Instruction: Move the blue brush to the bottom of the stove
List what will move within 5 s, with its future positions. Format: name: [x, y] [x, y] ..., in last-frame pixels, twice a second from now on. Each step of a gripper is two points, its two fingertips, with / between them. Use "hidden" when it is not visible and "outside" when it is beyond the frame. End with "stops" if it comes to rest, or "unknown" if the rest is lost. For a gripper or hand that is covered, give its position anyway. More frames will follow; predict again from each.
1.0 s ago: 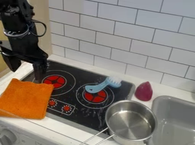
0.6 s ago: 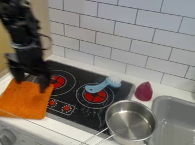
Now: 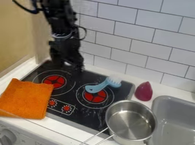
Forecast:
blue brush: [104, 84] [104, 84] [104, 84] [103, 84] [103, 84] [102, 84] [101, 84] [92, 75] [71, 77] [71, 89] [71, 101]
black robot gripper: [58, 69]/[75, 81] [82, 66]/[95, 81] [102, 70]/[113, 84] [108, 79]/[119, 93] [109, 81]/[119, 95] [110, 82]/[118, 95] [111, 83]/[117, 93] [103, 75]/[107, 84] [83, 80]/[84, 88] [82, 94]/[82, 102] [81, 107]/[80, 116]

